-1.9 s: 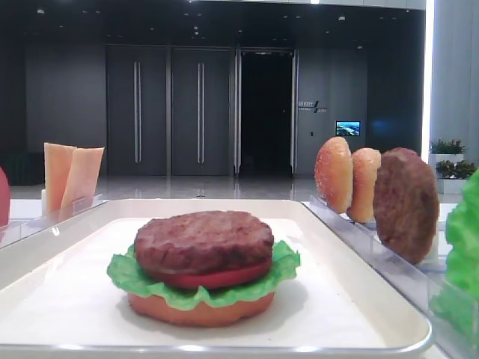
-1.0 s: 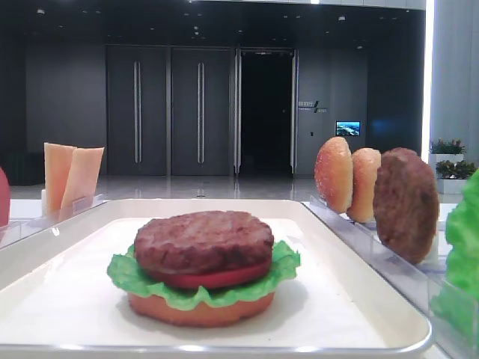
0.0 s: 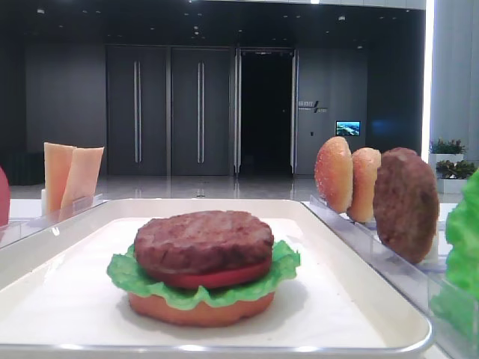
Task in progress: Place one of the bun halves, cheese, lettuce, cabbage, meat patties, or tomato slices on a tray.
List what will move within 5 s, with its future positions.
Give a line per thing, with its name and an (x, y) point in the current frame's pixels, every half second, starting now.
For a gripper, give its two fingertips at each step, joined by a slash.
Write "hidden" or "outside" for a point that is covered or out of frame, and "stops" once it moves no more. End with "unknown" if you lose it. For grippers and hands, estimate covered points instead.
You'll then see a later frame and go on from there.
robot's left gripper: outside outside outside outside outside outside/(6, 97) outside/(19, 98) (53, 124)/(90, 123) (87, 127)/(123, 125) (86, 131)/(122, 129) (85, 150)/(121, 148)

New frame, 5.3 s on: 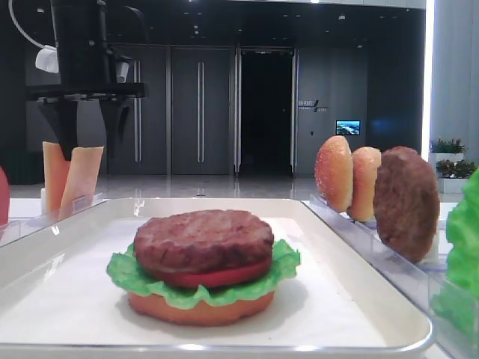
orange cheese slice: (81, 181) (80, 181) (80, 181) (81, 181) (82, 170) (86, 140) (94, 111) (123, 94) (173, 82) (207, 74) (182, 76)
robot's left gripper: (78, 163)/(115, 161) (79, 177)/(113, 176) (90, 177)/(100, 177) (92, 177)/(95, 177) (88, 169)/(91, 169) (91, 131)/(93, 131) (100, 107)/(102, 107) (120, 81)/(123, 80) (173, 72)/(176, 71) (221, 64)/(224, 63) (181, 65)/(185, 64)

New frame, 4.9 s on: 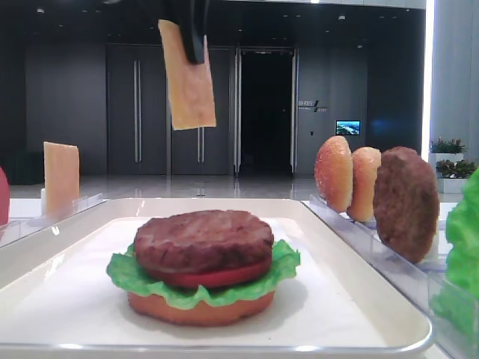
orange cheese slice: (189, 77) (153, 74) (174, 96) (197, 144) (216, 167) (220, 178) (213, 186) (203, 190) (200, 207) (196, 227) (196, 227)
robot's left gripper: (192, 69)/(196, 69) (161, 63)/(165, 62) (180, 85)/(185, 83) (202, 120)/(207, 117) (221, 144)/(225, 140) (224, 159)/(228, 155) (217, 170)/(234, 157) (185, 182)/(242, 139) (144, 160)/(207, 118) (108, 123)/(170, 92) (29, 60)/(89, 45)

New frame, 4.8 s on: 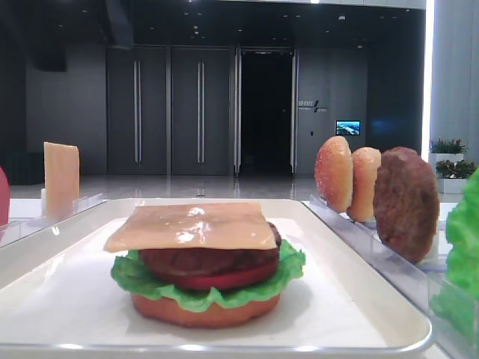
robot's left gripper: (63, 78)/(123, 57) (20, 50)/(78, 37) (2, 54)/(59, 44) outside outside outside outside outside outside outside outside

